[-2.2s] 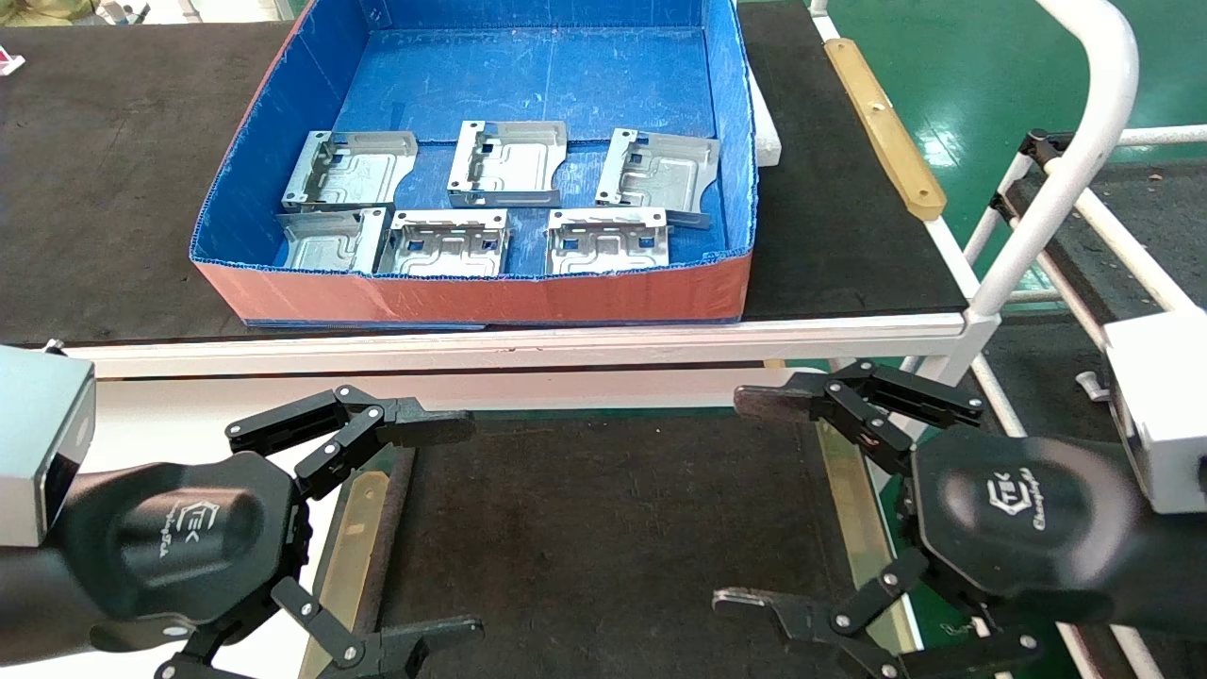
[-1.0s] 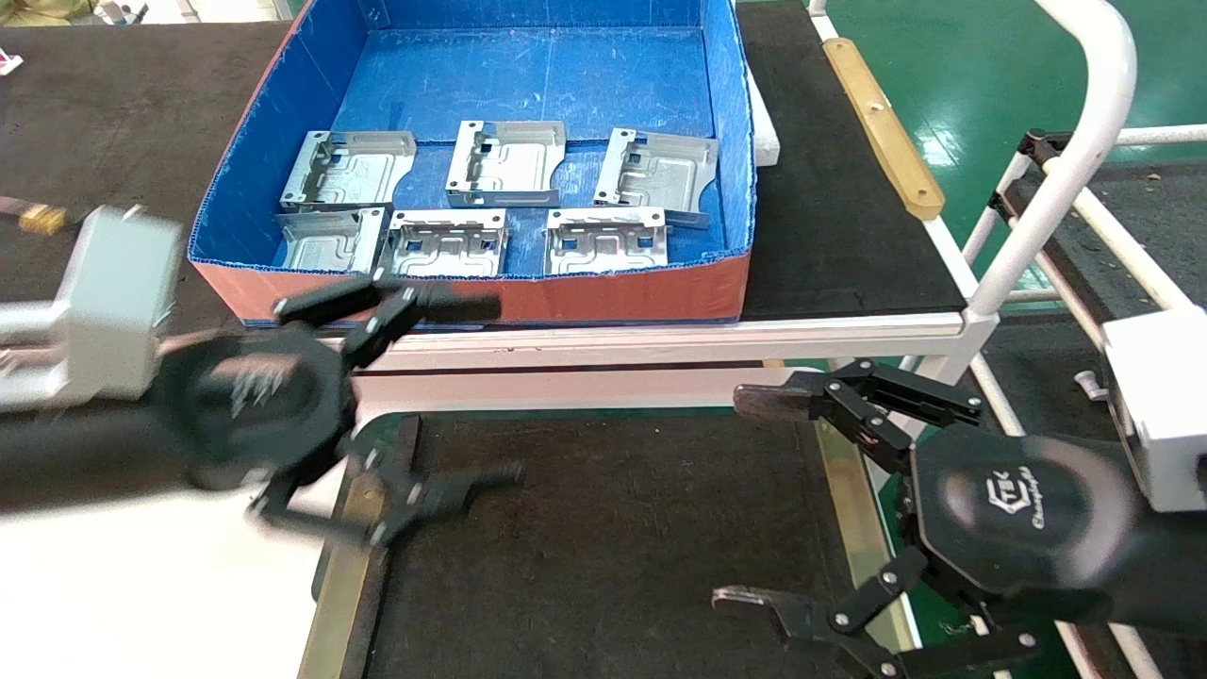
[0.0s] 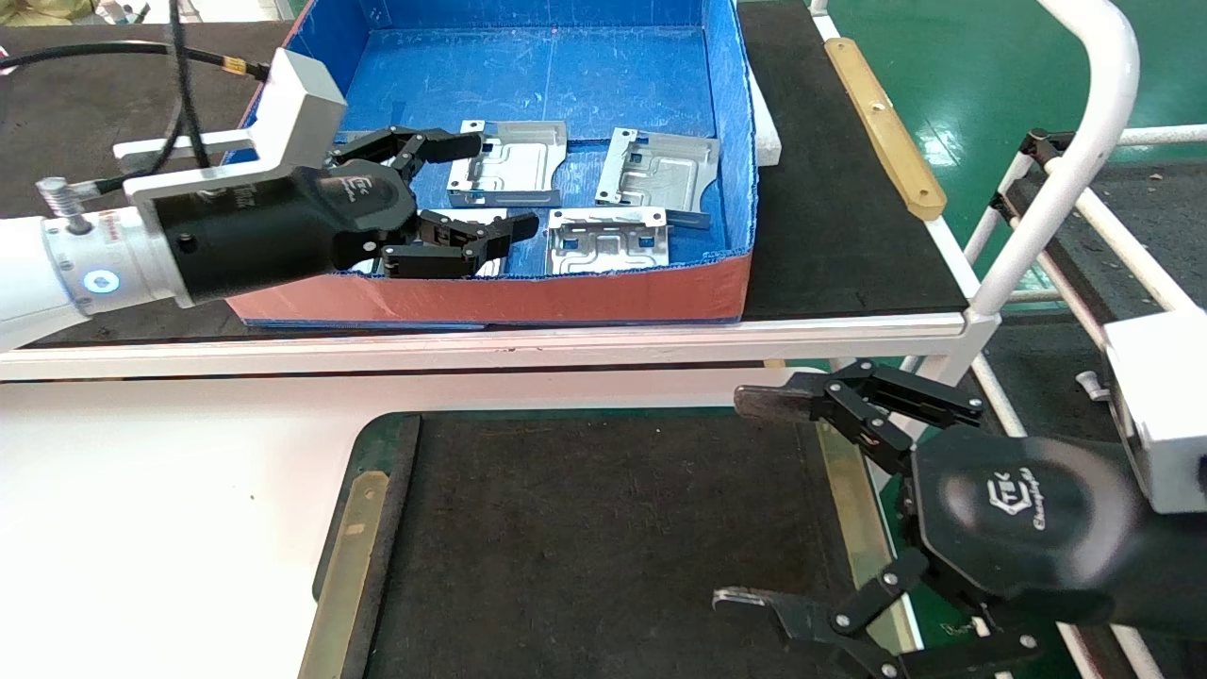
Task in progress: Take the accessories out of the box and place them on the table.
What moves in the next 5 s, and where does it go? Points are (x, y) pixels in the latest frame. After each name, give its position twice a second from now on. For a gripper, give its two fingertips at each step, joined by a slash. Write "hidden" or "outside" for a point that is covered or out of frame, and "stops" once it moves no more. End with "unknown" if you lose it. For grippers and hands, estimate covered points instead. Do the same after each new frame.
silver metal bracket: (507, 162) (507, 162) (507, 162) (507, 161) (506, 161) (505, 160) (502, 157) (496, 153) (485, 155) (479, 85) (496, 199)
robot's left gripper: (512, 201)/(466, 133) (501, 163)/(449, 107) (487, 138)/(429, 92) (466, 111)/(401, 72) (470, 140)/(406, 107) (470, 147)/(406, 117) (468, 146)/(410, 117) (462, 140)/(423, 121) (449, 124)/(434, 117) (448, 49)/(439, 42) (460, 120)/(455, 105)
robot's right gripper: (772, 569)/(778, 419) (772, 569)/(778, 419) (772, 569)/(778, 419) (772, 569)/(778, 419) (772, 569)/(778, 419) (772, 569)/(778, 419) (767, 560)/(773, 424) (752, 531)/(757, 443) (744, 500)/(746, 469) (744, 488)/(744, 480) (744, 488)/(744, 480)

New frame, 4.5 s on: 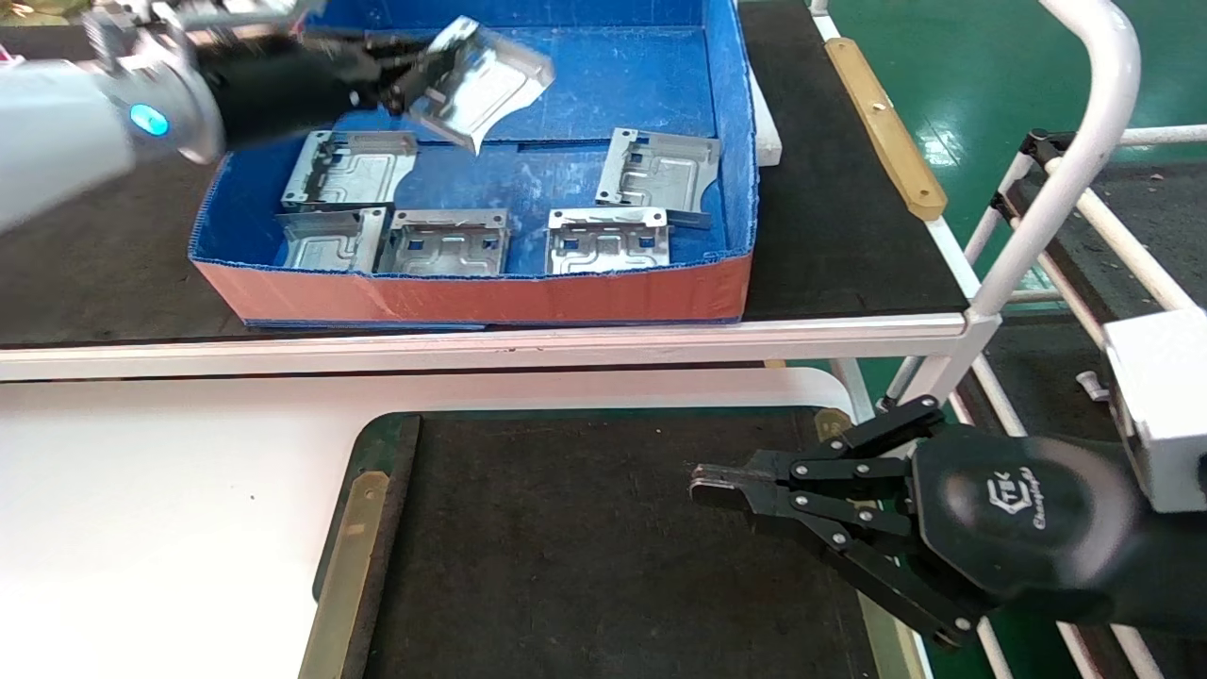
silver metal bracket: (479, 85) (496, 199) (513, 314) (530, 428) (583, 525) (645, 561) (684, 566) (709, 564) (719, 565) (725, 553) (735, 545)
robot's left gripper: (448, 49)/(439, 42) (460, 120)/(455, 105) (446, 228)/(440, 213) (506, 341)/(501, 326) (568, 445)/(565, 431) (642, 489)/(641, 476) (682, 503)/(683, 491) (706, 502)/(706, 489) (714, 504)/(713, 491) (718, 495)/(717, 483) (726, 488)/(724, 476)
robot's right gripper: (744, 488)/(744, 480) (744, 488)/(744, 480) (744, 489)/(745, 479) (745, 507)/(748, 463) (757, 543)/(763, 435) (770, 565)/(775, 422) stops

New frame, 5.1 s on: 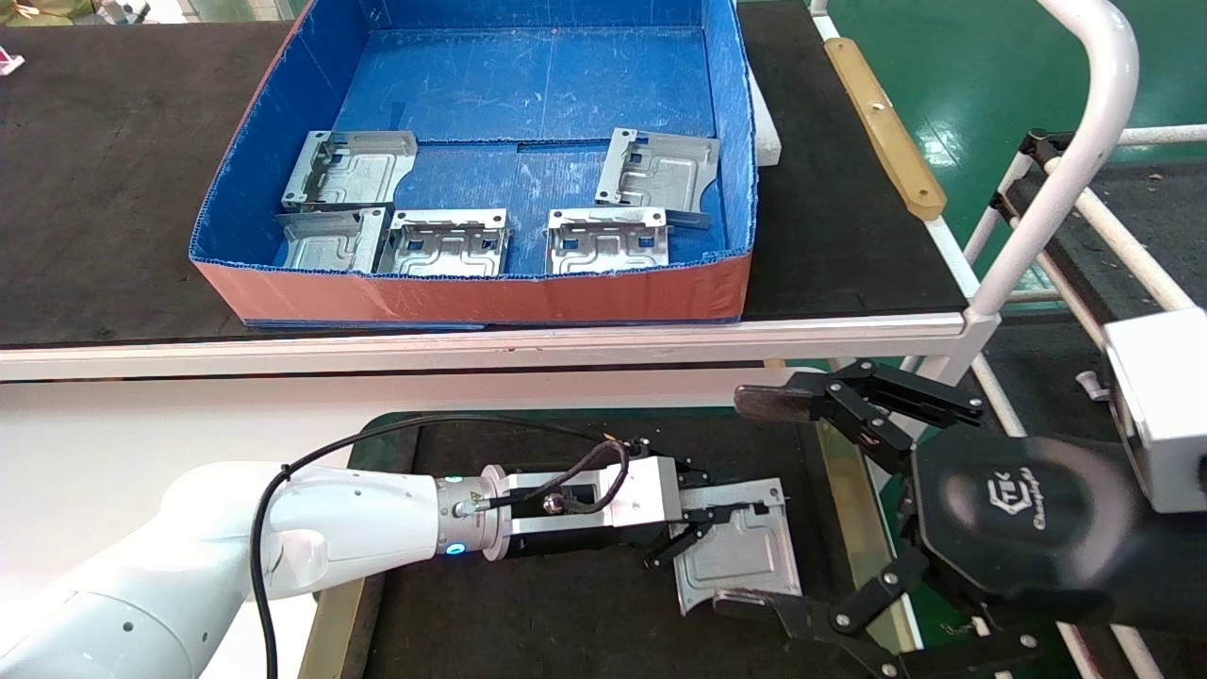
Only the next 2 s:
robot's left gripper: (726, 488)/(724, 475) (715, 483)/(710, 454) (670, 458)/(650, 396) (603, 449)/(573, 359) (540, 469)/(514, 359)

